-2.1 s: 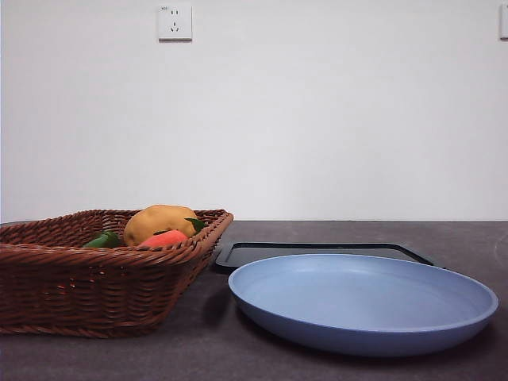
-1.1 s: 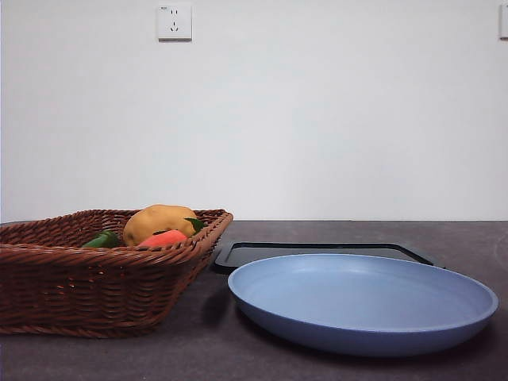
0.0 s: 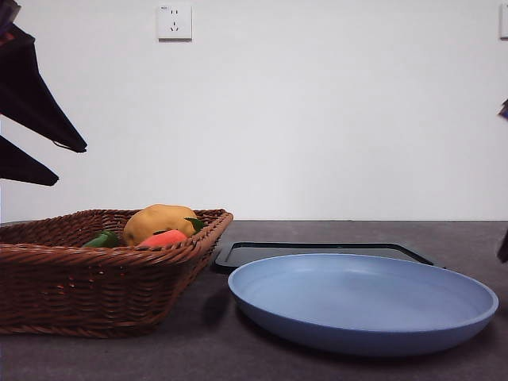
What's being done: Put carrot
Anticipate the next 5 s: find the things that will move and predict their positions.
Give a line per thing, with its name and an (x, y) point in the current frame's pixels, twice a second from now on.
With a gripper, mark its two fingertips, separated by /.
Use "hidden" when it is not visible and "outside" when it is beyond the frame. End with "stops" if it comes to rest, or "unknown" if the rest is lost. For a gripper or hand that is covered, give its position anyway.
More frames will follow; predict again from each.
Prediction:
orange carrot with green leaves: (160, 250) (160, 250) (160, 250) (160, 250) (161, 250) (213, 151) (291, 98) (351, 235) (363, 235) (341, 207) (327, 236)
blue plate: (363, 302) (365, 302) (375, 273) (376, 263) (376, 264) (376, 264) (376, 267) (376, 274) (365, 252) (334, 219) (322, 246)
left gripper: (84, 148)/(56, 180) (88, 144)/(59, 177) (138, 142)/(101, 165) (174, 243)/(139, 251) (162, 267)/(135, 270) (224, 151)/(203, 158) (318, 84)/(290, 95) (368, 207)/(333, 217) (302, 129)/(260, 134) (172, 21)/(134, 0) (162, 24)/(125, 0)
right gripper: (501, 260)/(506, 276) (462, 308)/(481, 321) (471, 273)/(484, 289) (471, 263)/(484, 279) (471, 264)/(485, 280) (471, 264)/(485, 280) (472, 265)/(486, 282) (475, 271)/(489, 287) (457, 252)/(468, 265) (403, 215)/(413, 223) (392, 218)/(406, 225)

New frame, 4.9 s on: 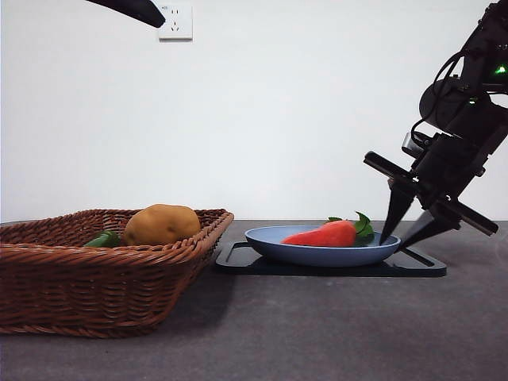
left gripper: (162, 24)/(125, 0) outside (62, 24)/(20, 0) outside outside outside outside outside outside outside outside
right gripper: (380, 244)/(395, 251) (422, 156)/(432, 160) outside (456, 91)/(506, 107) (456, 89)/(506, 104) (456, 88)/(506, 104) (456, 89)/(506, 104) (456, 89)/(506, 105) outside outside outside

